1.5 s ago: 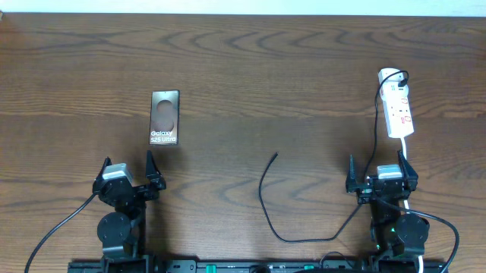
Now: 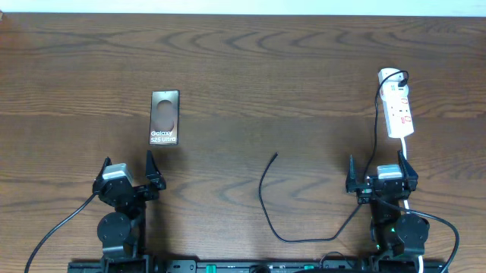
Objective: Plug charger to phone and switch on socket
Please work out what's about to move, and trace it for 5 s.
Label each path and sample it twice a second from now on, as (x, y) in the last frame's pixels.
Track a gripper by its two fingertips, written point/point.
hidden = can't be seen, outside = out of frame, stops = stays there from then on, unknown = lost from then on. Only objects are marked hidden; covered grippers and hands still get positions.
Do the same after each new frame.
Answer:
robot's left gripper: (112, 161)/(149, 154) (112, 161)/(149, 154) (112, 161)/(149, 154) (112, 161)/(149, 154) (112, 161)/(149, 154) (100, 149)/(140, 142) (92, 110)/(135, 103) (98, 94)/(140, 92) (112, 101)/(153, 101) (130, 104)/(168, 103) (136, 99)/(172, 99)

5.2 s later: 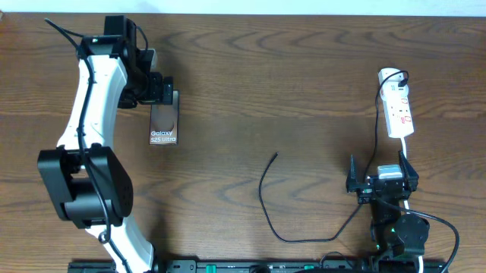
robot's left gripper: (136, 103)/(171, 102) (143, 114)/(176, 113) (143, 114)/(176, 113) (144, 110)/(177, 111) (146, 117)/(178, 118) stops

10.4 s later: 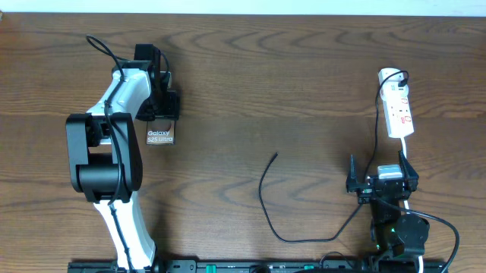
Galaxy S25 Ultra phone: (161, 118) (161, 118) (160, 117) (164, 110) (174, 98) (179, 87) (175, 80) stops
robot's left gripper: (152, 117)/(174, 118) (152, 117)/(174, 118) (152, 118)/(174, 119) (146, 102)/(170, 102) (162, 93)/(184, 89) (171, 91)/(181, 71) (173, 89)/(172, 62) stops

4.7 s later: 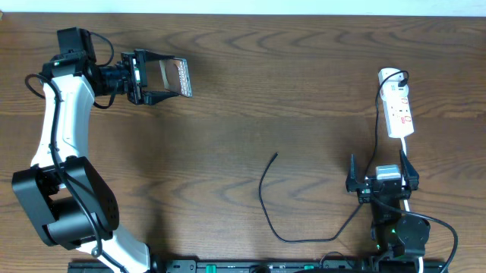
Galaxy S25 Ultra phone: (175, 77) (175, 77) (173, 79) (184, 86) (193, 93) (199, 94) (204, 96) (211, 98) (220, 100) (226, 103) (228, 103)
robot's left gripper: (176, 87)/(173, 59) (175, 88)/(173, 60) (174, 89)/(173, 62) (181, 97)/(186, 72) (185, 103)/(191, 78) (194, 105)/(201, 81) (197, 106)/(203, 81) (206, 108)/(212, 84) (211, 110)/(217, 85) (218, 112)/(225, 87) (220, 112)/(227, 88)
robot's right gripper: (354, 156)/(399, 151) (356, 147)/(402, 142) (335, 78)/(367, 70) (301, 53)/(307, 66) (274, 61)/(280, 78) (227, 88)/(243, 94) (226, 87)/(245, 93) (220, 88)/(240, 96) (220, 89)/(240, 97) (219, 94)/(232, 99) (221, 100)/(233, 105)

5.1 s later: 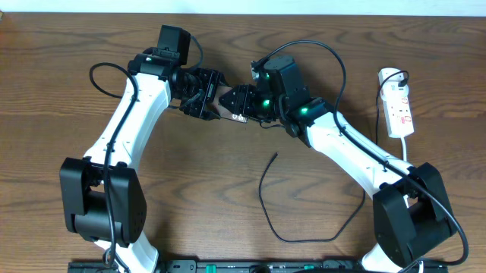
Galaxy S25 Ultra phone: (229, 103) (230, 105) (232, 105) (231, 104) (230, 104) (230, 104) (229, 104) (230, 105) (254, 93) (265, 71) (256, 44)
robot's left gripper: (220, 112)/(227, 88) (222, 113)/(230, 89) (222, 113)/(230, 89) (223, 114)/(230, 89) (223, 113)/(230, 89) (222, 114)/(230, 89) (222, 116)/(232, 85) (224, 117)/(235, 84) (218, 114)/(230, 82) (209, 74)/(223, 47) (205, 51)/(212, 28)
robot's right gripper: (221, 100)/(233, 105) (222, 101)/(233, 105) (225, 102)/(234, 106) (227, 102)/(233, 105) (228, 103)/(232, 104) (229, 103)/(229, 103) (229, 103)/(230, 104) (231, 103)/(232, 104) (258, 92)/(259, 92) (270, 66)/(270, 67) (263, 43)/(263, 44)

